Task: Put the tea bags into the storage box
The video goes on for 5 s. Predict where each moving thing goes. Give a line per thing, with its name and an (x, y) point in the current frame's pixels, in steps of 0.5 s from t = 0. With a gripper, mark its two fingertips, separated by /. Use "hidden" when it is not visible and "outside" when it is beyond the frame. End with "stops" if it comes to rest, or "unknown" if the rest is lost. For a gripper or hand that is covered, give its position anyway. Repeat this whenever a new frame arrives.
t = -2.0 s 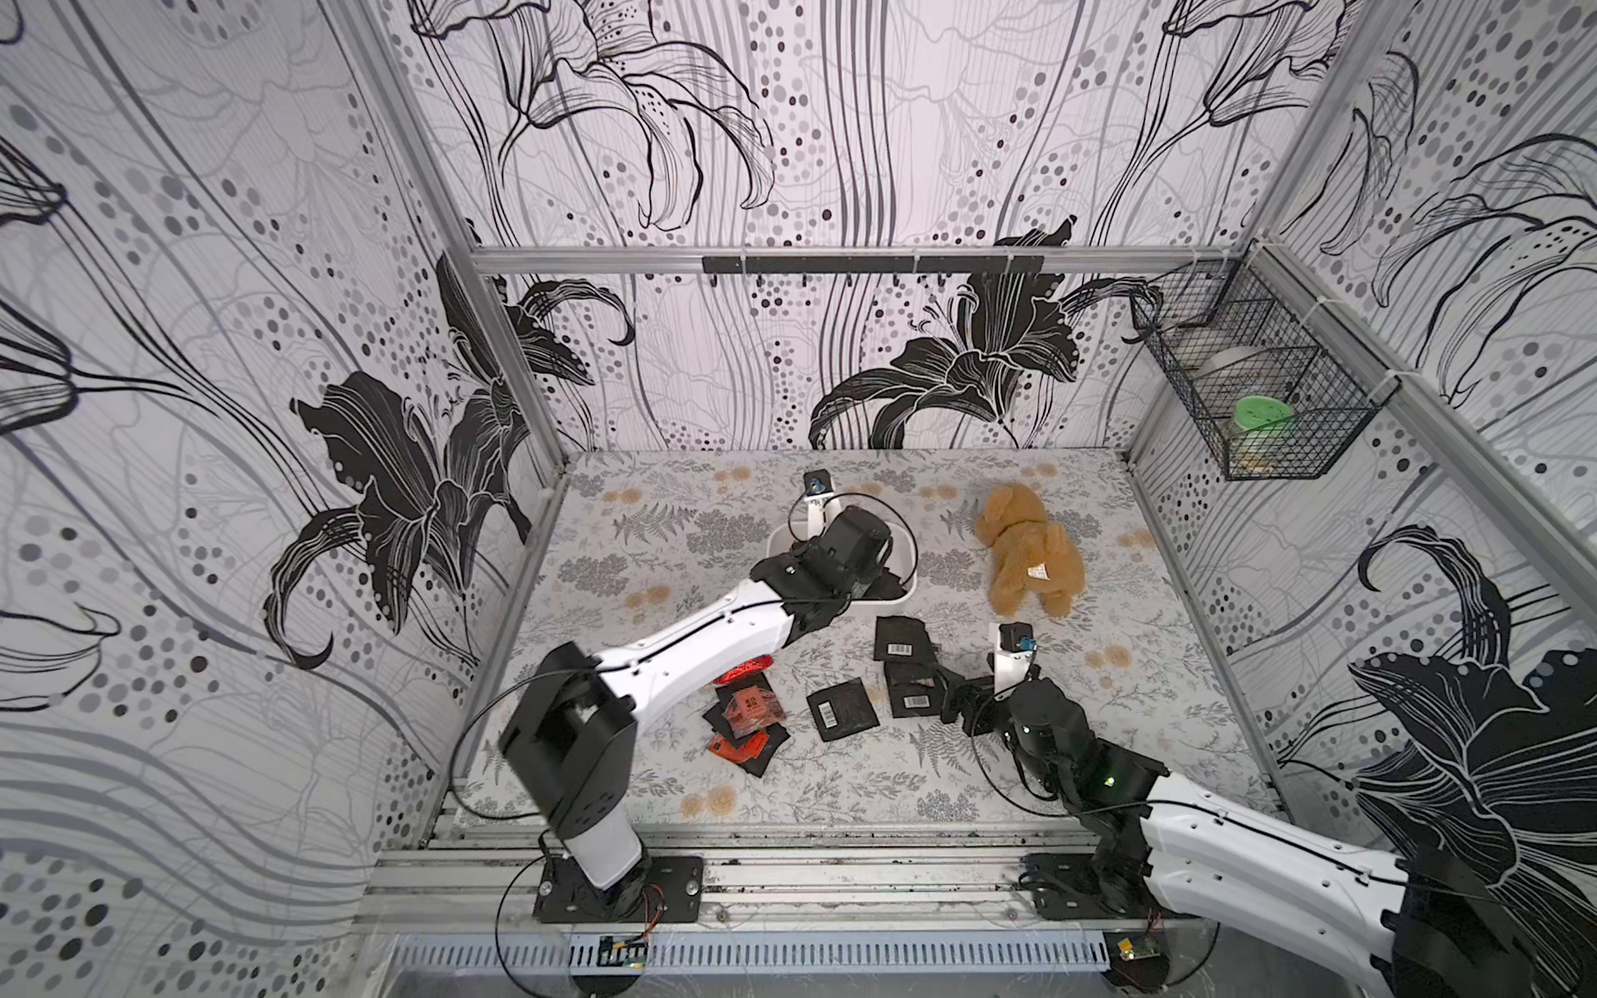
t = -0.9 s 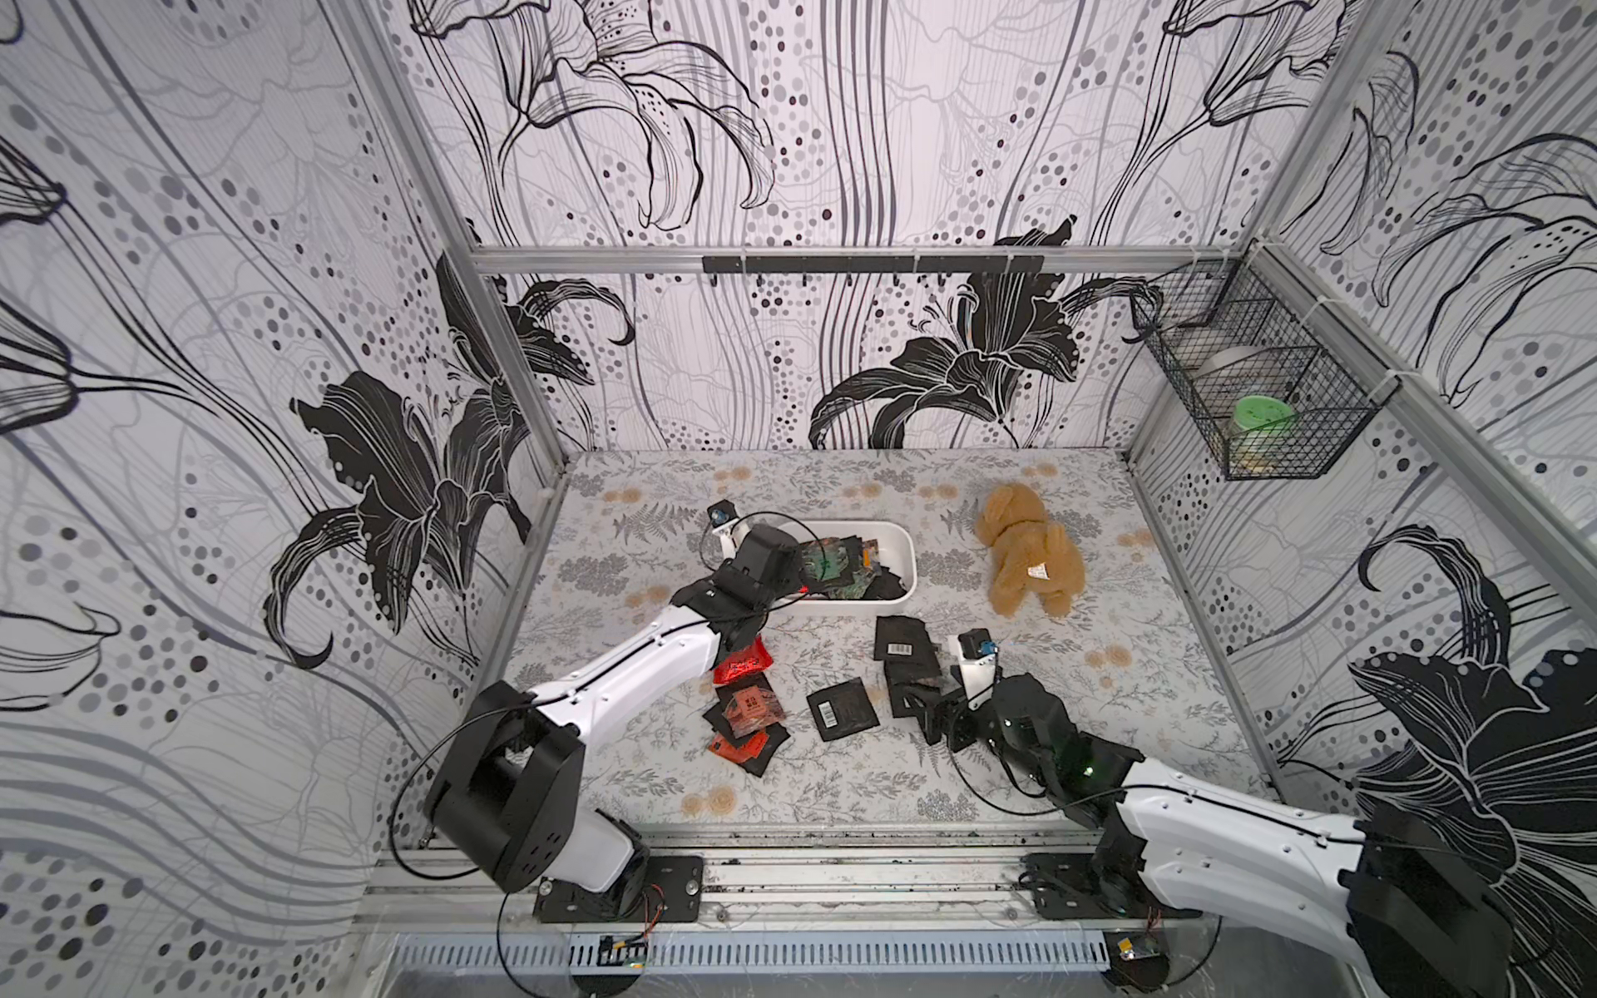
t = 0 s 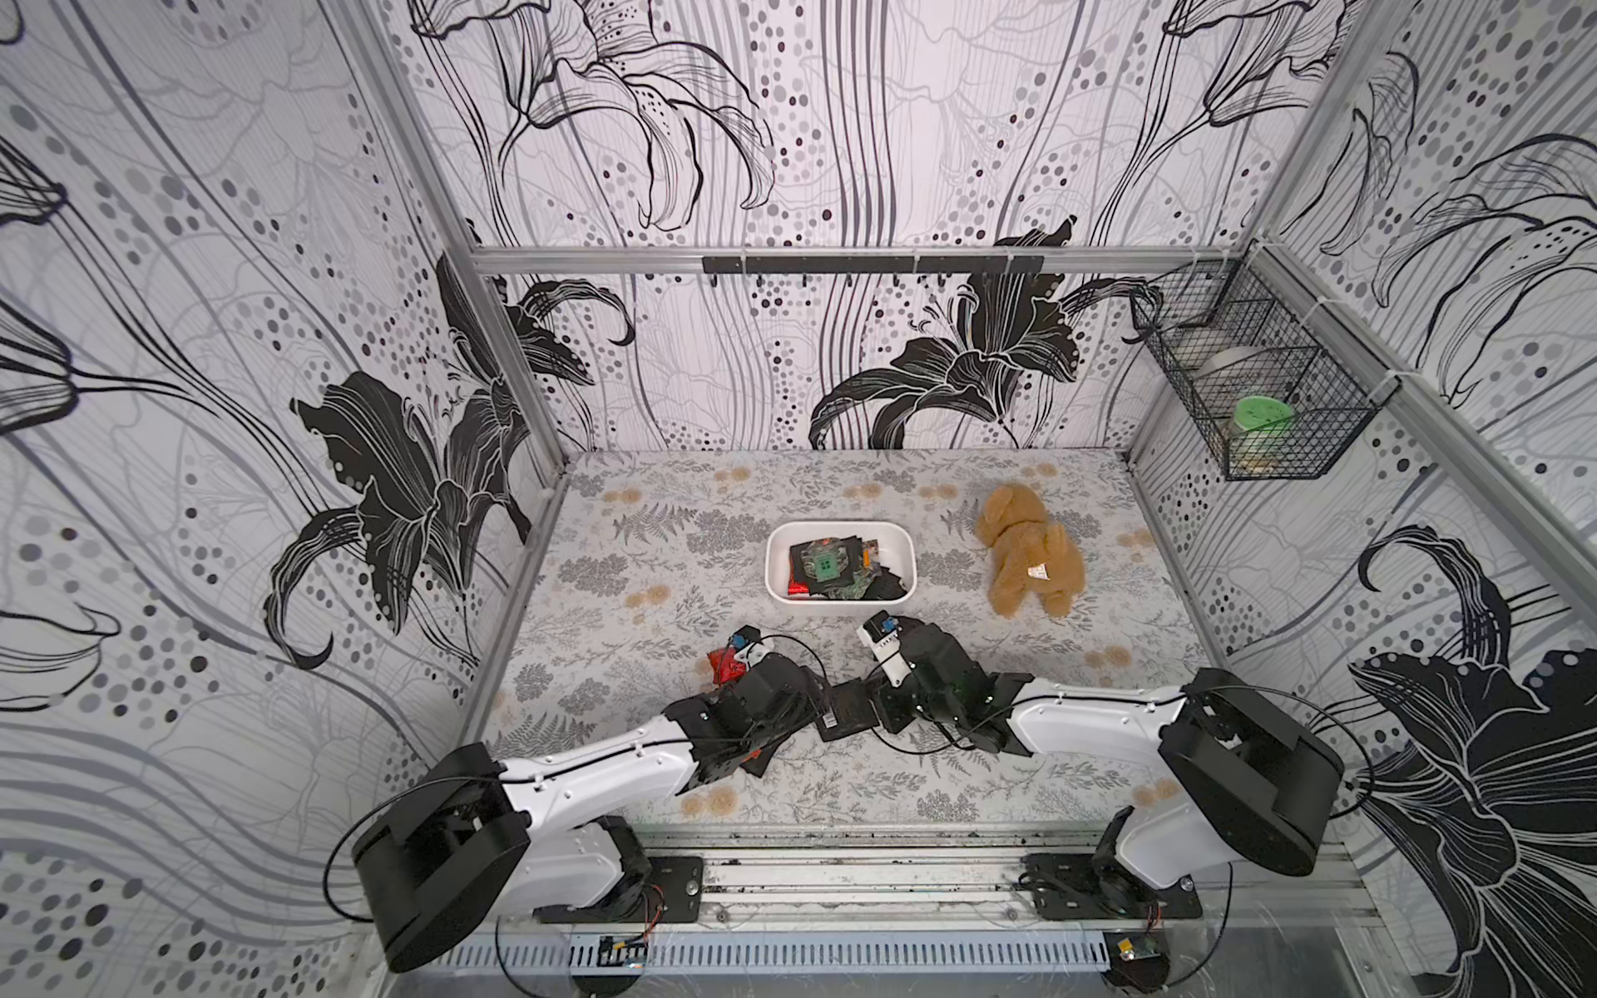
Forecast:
black tea bag with white barcode: (843, 709) (843, 709) (843, 704) (843, 704) (836, 706) (806, 678) (869, 588) (849, 573) (831, 569) stops
robot's left gripper: (800, 702)/(828, 686) (793, 711)/(822, 691) (800, 727)/(829, 708) (816, 717)/(840, 702) (829, 714)/(829, 714) (800, 688)/(801, 688) (820, 570)/(821, 570) (814, 559)/(842, 552) (725, 583)/(769, 559) (667, 674)/(709, 639) (690, 685)/(724, 655)
robot's right gripper: (862, 688)/(865, 685) (858, 692)/(860, 691) (853, 693)/(854, 692) (853, 693)/(854, 692) (854, 704)/(857, 702) (884, 680)/(906, 666) (913, 656)/(945, 645) (910, 661)/(943, 650) (900, 672)/(932, 659) (838, 651)/(865, 640) (764, 642)/(784, 635)

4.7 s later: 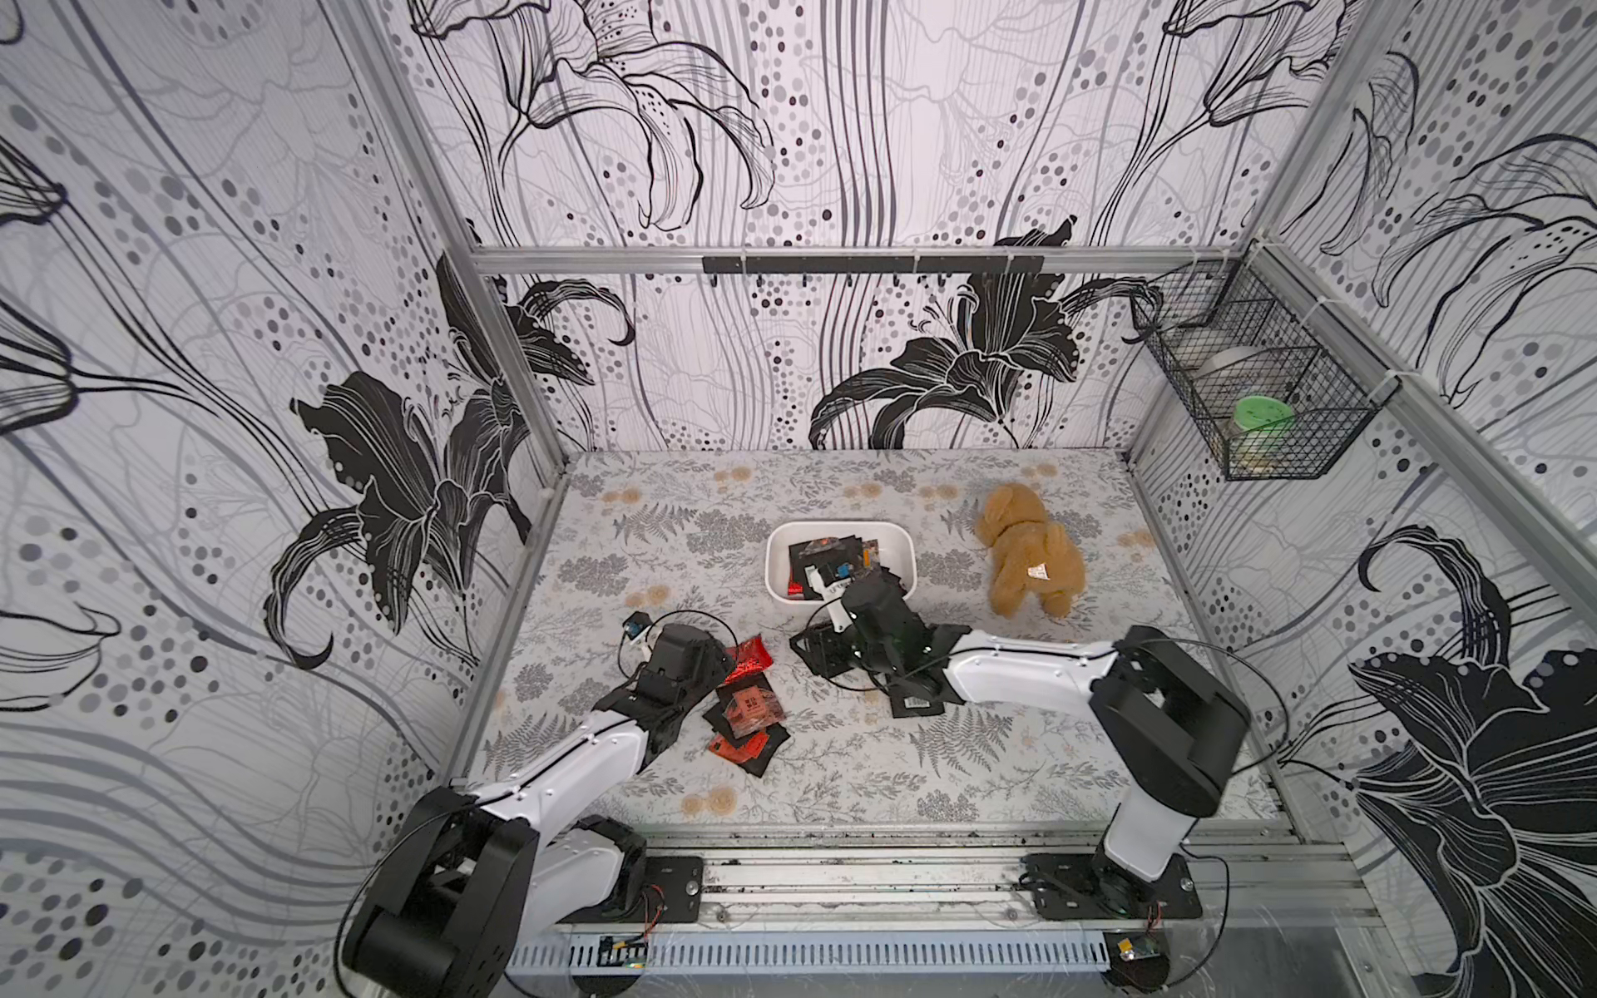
red tea bag: (741, 661) (741, 661) (739, 661) (739, 661) (733, 657) (721, 624) (817, 562) (852, 556) stops
robot's left gripper: (684, 677)/(721, 646) (695, 686)/(727, 658) (704, 676)/(730, 654) (722, 671)/(736, 660) (726, 658)/(728, 656) (705, 632)/(706, 631) (795, 557)/(796, 557) (855, 539)/(856, 539) (790, 545)/(828, 529) (700, 652)/(737, 630) (712, 684)/(733, 666)
robot's right gripper: (793, 641)/(816, 632) (757, 642)/(770, 638) (759, 650)/(770, 646) (759, 650)/(769, 647) (773, 658)/(784, 652) (902, 628)/(917, 625) (902, 630)/(923, 626) (912, 627)/(935, 622) (906, 627)/(929, 621) (815, 657)/(830, 645) (775, 694)/(784, 686)

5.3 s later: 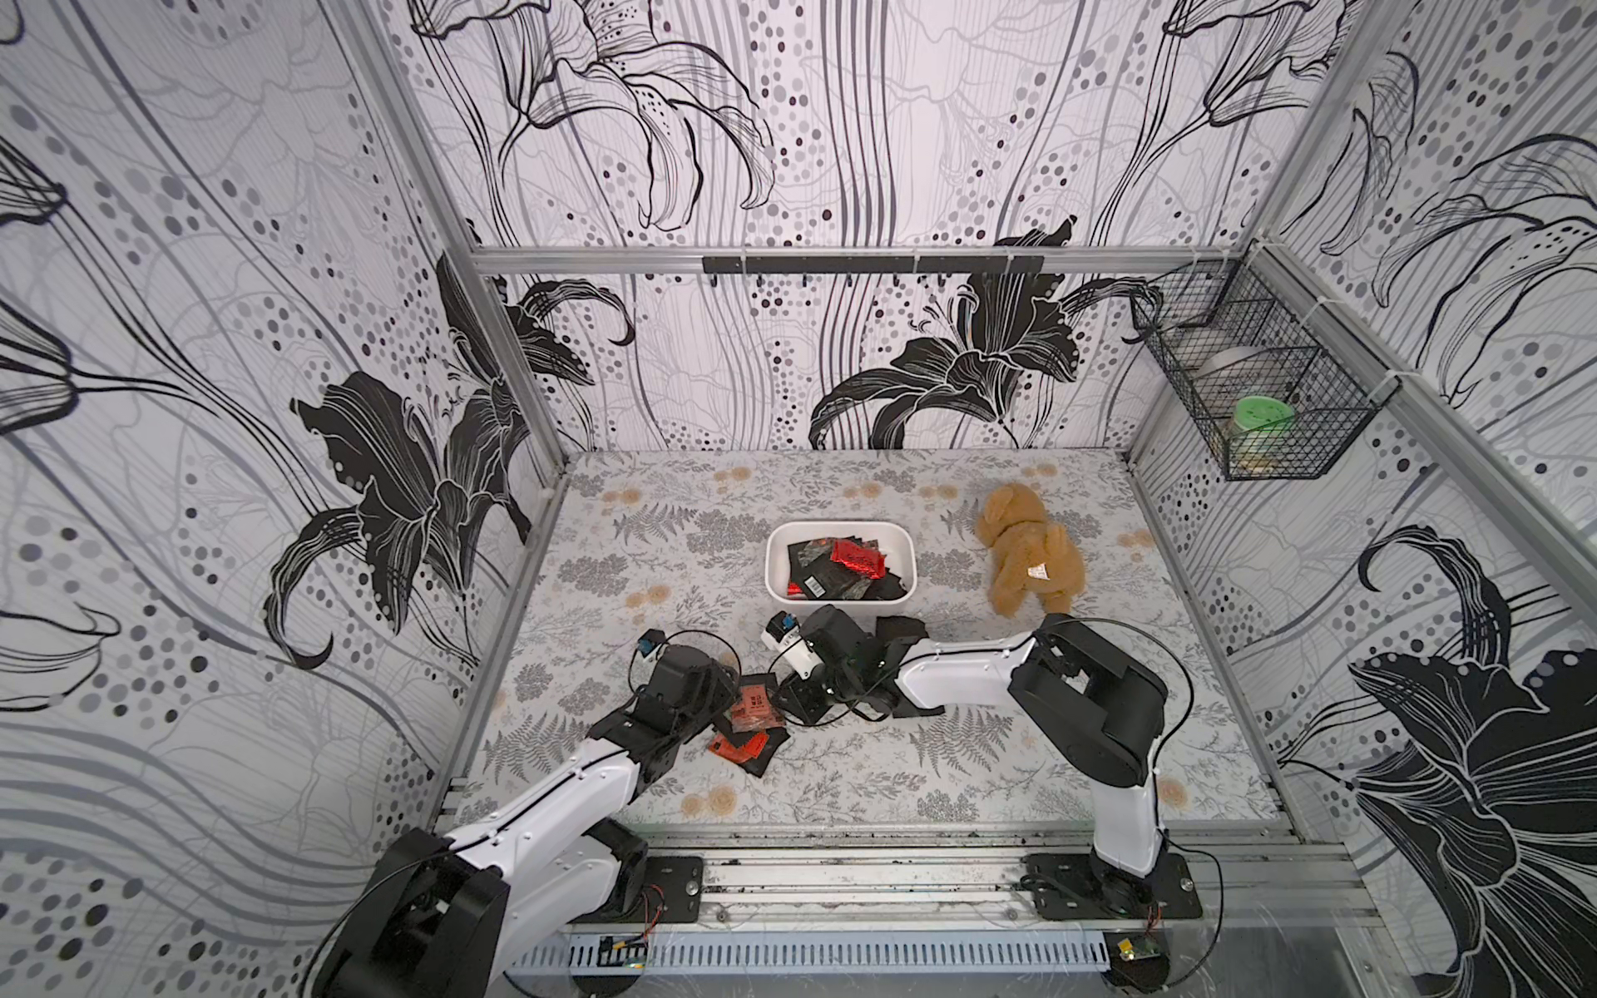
black tea bag with pinkish-red label: (754, 701) (751, 701) (751, 701) (754, 699) (754, 640) (801, 569) (855, 552) (881, 568) stops
robot's left gripper: (715, 689)/(735, 672) (720, 701)/(737, 685) (738, 690)/(749, 679) (755, 693)/(757, 692) (743, 640)/(744, 638) (794, 540)/(796, 539) (846, 536)/(853, 533) (783, 551)/(816, 535) (701, 660)/(735, 630) (702, 712)/(731, 679) (701, 722)/(727, 689)
robot's right gripper: (775, 699)/(784, 691) (773, 696)/(780, 690) (772, 696)/(779, 690) (778, 695)/(785, 688) (843, 654)/(856, 648) (898, 625)/(919, 623) (890, 628)/(911, 625) (871, 636)/(892, 630) (817, 656)/(831, 645) (761, 683)/(768, 676) (765, 697)/(771, 691)

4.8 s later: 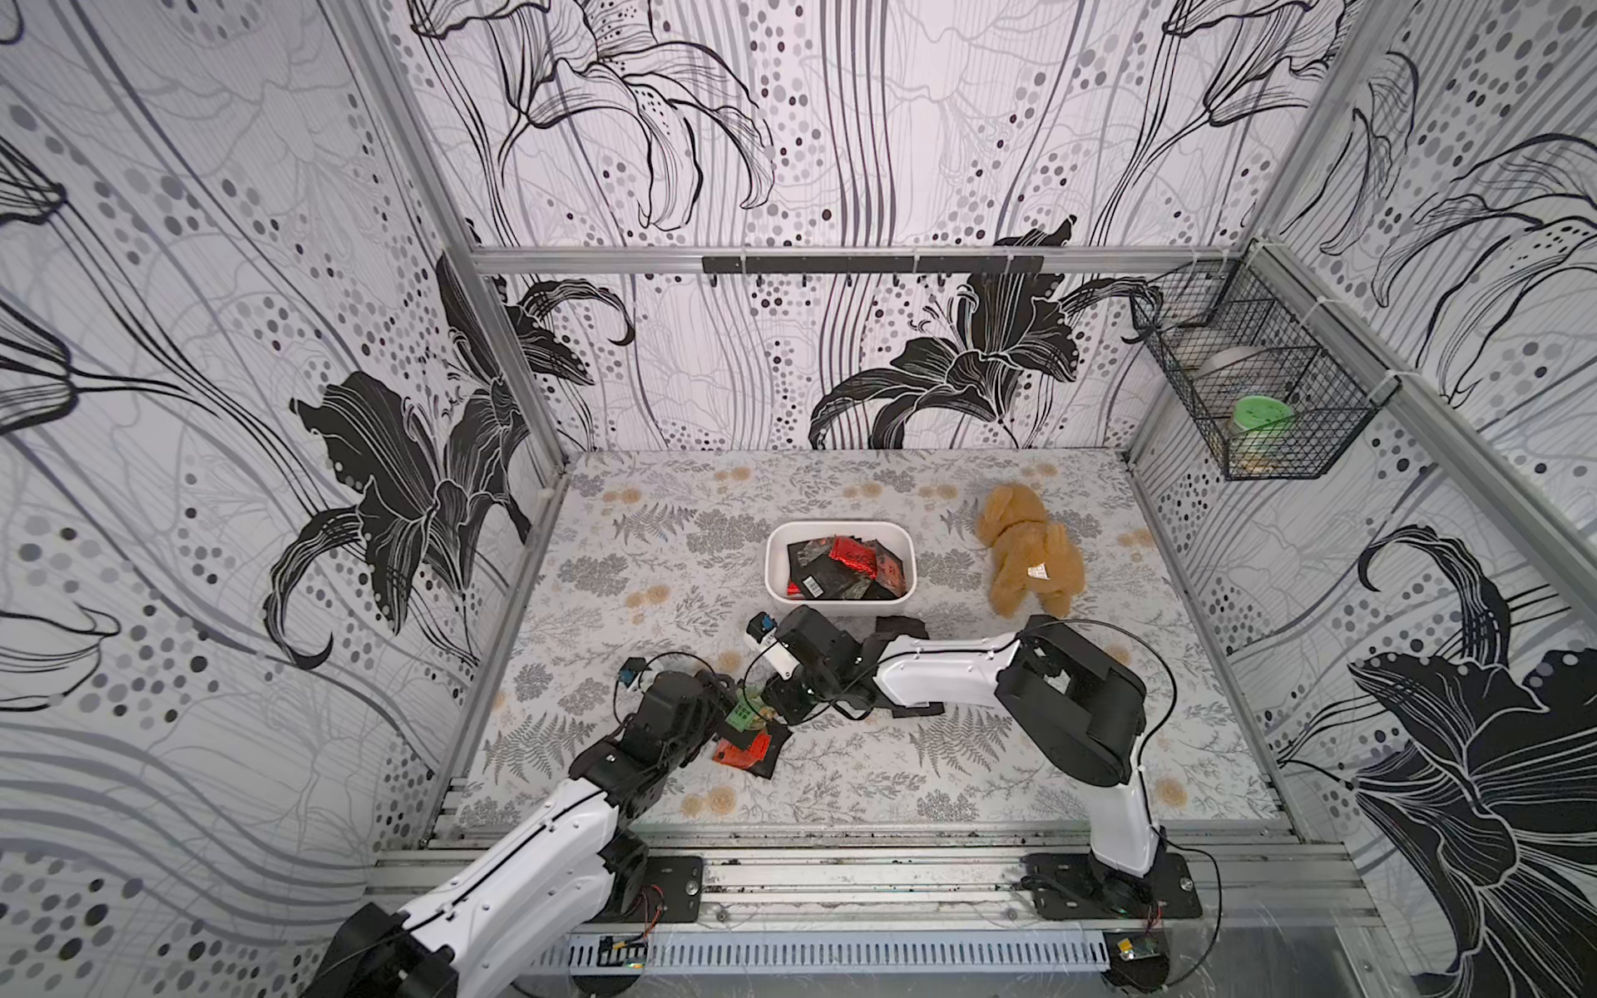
black tea bag with green label: (741, 714) (743, 712) (745, 710) (748, 706) (755, 706) (760, 662) (817, 571) (865, 564) (881, 566) stops
robot's left gripper: (704, 714)/(731, 681) (700, 726)/(725, 693) (717, 721)/(731, 699) (730, 702)/(739, 687) (743, 702)/(744, 700) (752, 663)/(752, 662) (802, 553)/(802, 553) (835, 538)/(840, 535) (767, 546)/(801, 528) (708, 668)/(743, 643) (703, 723)/(731, 694)
robot's right gripper: (765, 696)/(772, 690) (765, 696)/(771, 691) (766, 696)/(771, 691) (766, 696)/(771, 691) (770, 695)/(776, 689) (839, 648)/(854, 641) (905, 620)/(928, 618) (904, 618)/(929, 616) (885, 621)/(907, 616) (784, 693)/(796, 678) (779, 731)/(785, 722)

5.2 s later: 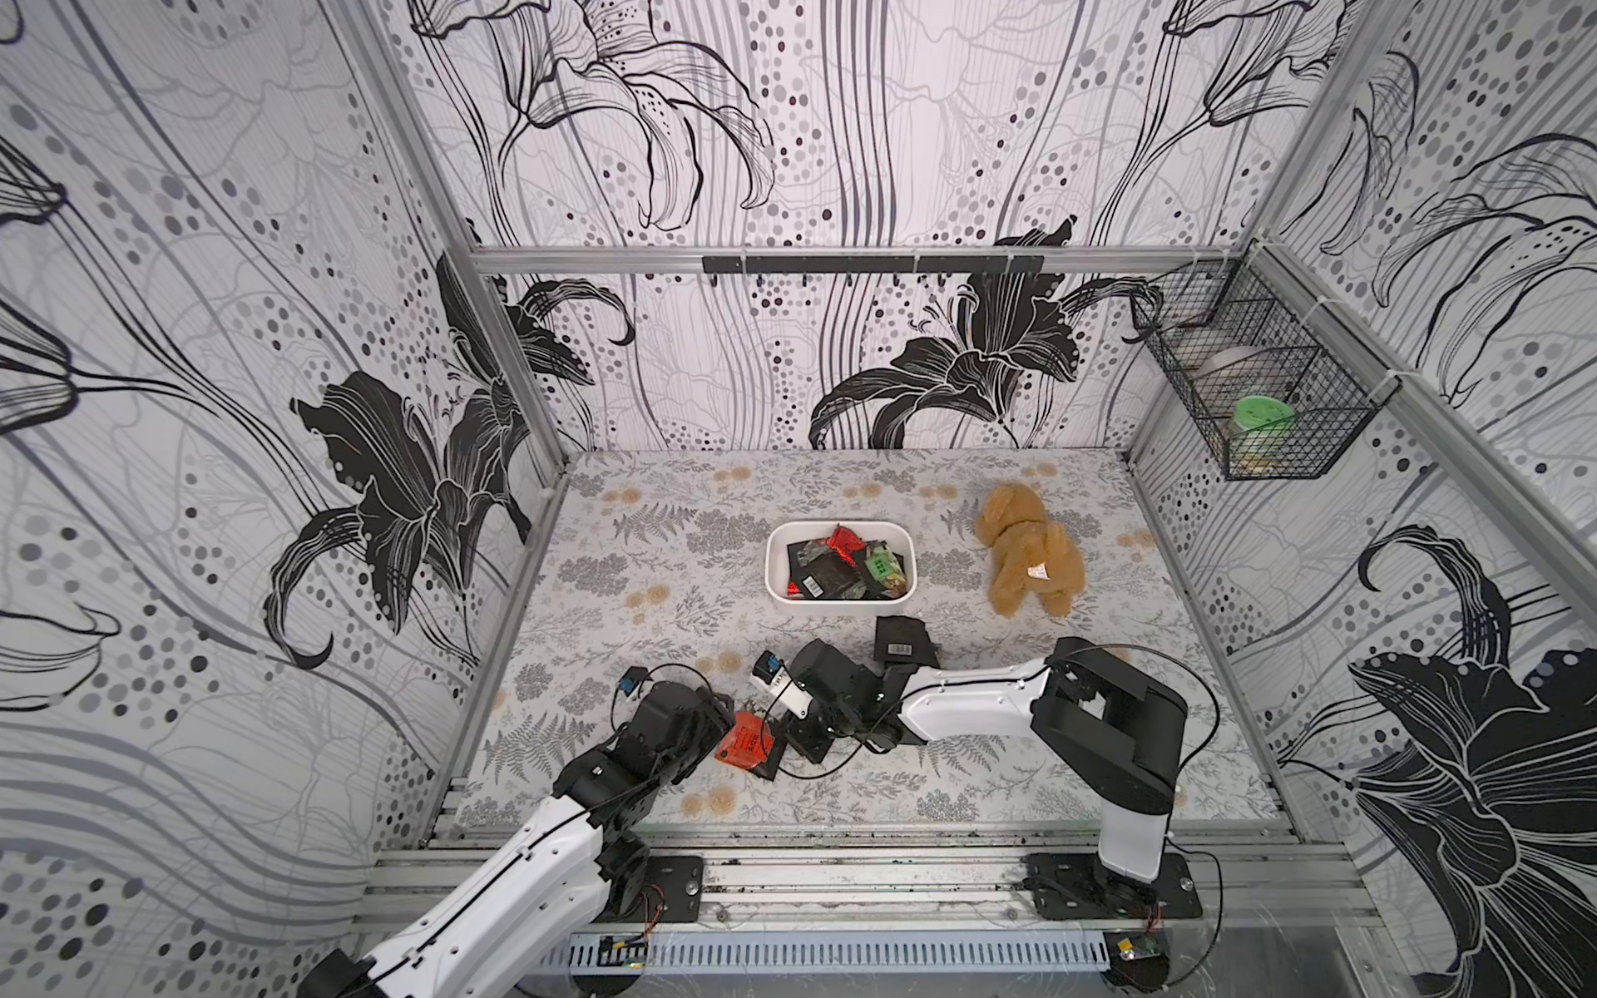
black tea bag with bright red label: (751, 746) (756, 739) (756, 736) (757, 734) (758, 724) (752, 658) (843, 566) (874, 568) stops
robot's left gripper: (704, 730)/(731, 702) (710, 740)/(735, 714) (728, 746)/(749, 722) (745, 731)/(758, 716) (757, 726)/(758, 725) (745, 652)/(746, 651) (829, 556)/(831, 556) (866, 540)/(871, 538) (793, 551)/(826, 533) (708, 666)/(750, 639) (695, 733)/(726, 698)
robot's right gripper: (780, 729)/(785, 722) (783, 723)/(787, 718) (783, 722)/(787, 716) (782, 721)/(786, 716) (789, 716)/(793, 711) (887, 638)/(905, 633) (929, 623)/(958, 622) (922, 620)/(951, 618) (904, 628)/(932, 623) (822, 669)/(837, 657) (771, 726)/(774, 722)

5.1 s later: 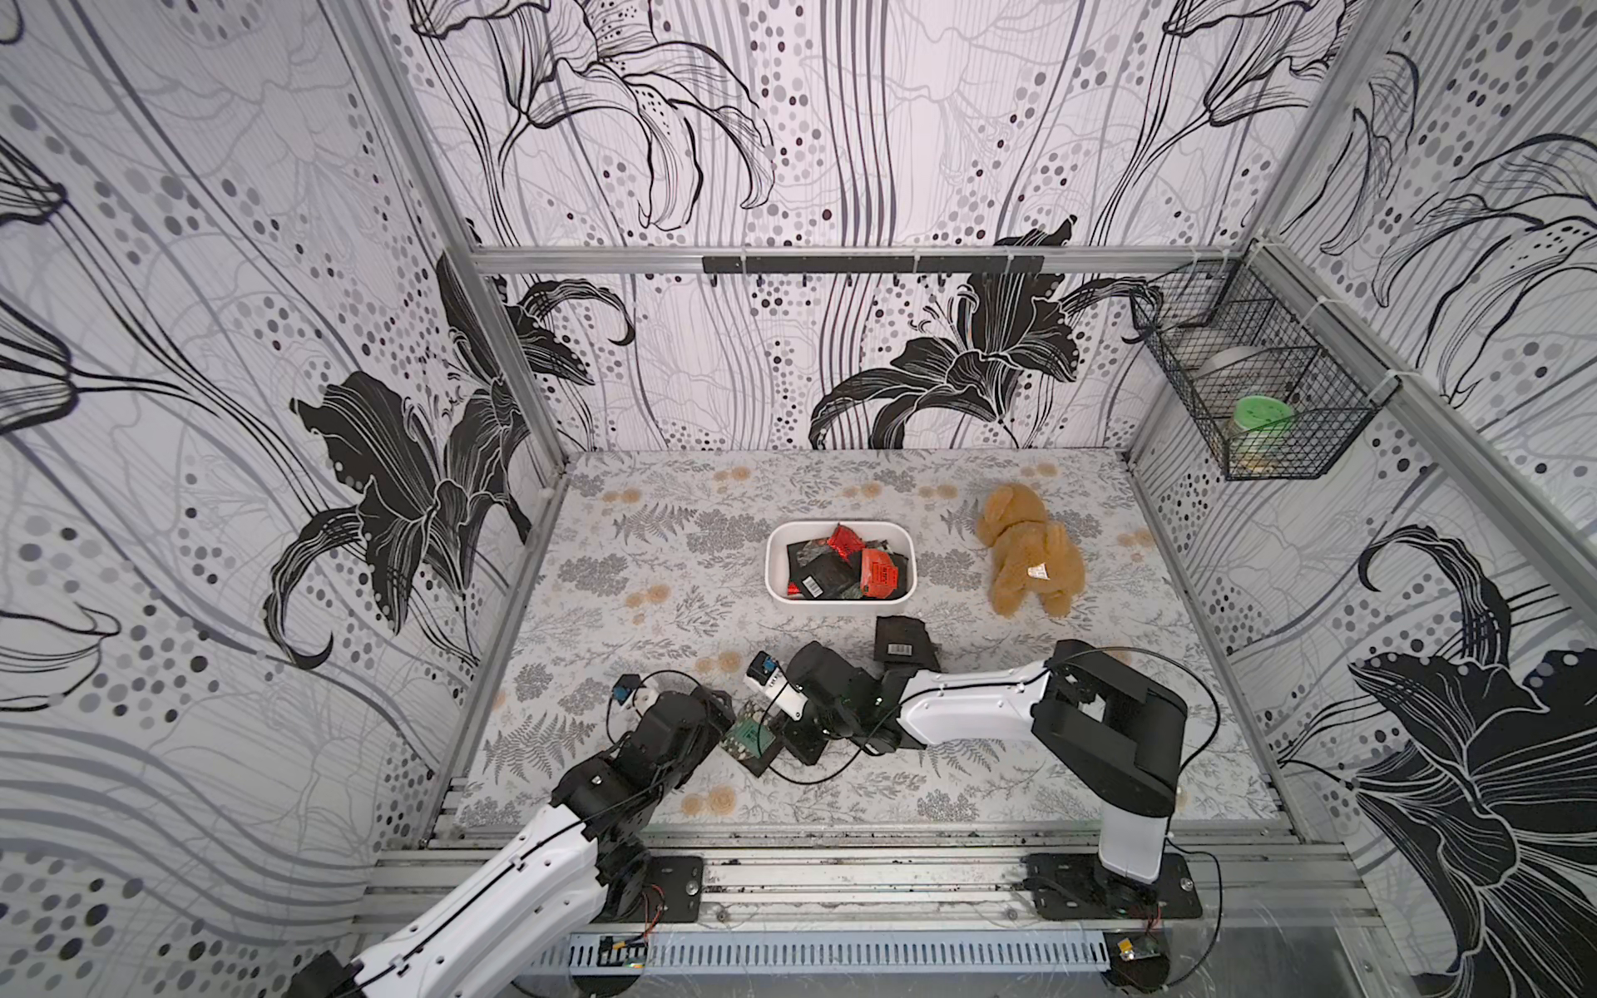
black tea bag with teal label: (754, 736) (754, 736) (754, 733) (754, 731) (754, 731) (749, 698) (783, 620) (833, 567) (826, 569) stops
robot's left gripper: (696, 734)/(727, 699) (700, 743)/(730, 710) (713, 747)/(737, 720) (730, 739)/(749, 717) (744, 734)/(752, 723) (742, 713)/(742, 712) (764, 600)/(764, 600) (841, 540)/(841, 540) (810, 544)/(814, 541) (770, 553)/(795, 530) (835, 606)/(853, 596)
robot's right gripper: (773, 727)/(775, 724) (777, 721)/(778, 720) (775, 717)/(775, 716) (775, 717)/(775, 716) (775, 716)/(775, 715) (829, 685)/(829, 685) (959, 618)/(973, 619) (955, 619)/(967, 621) (933, 625)/(945, 627) (919, 625)/(931, 627) (916, 634)/(927, 636)

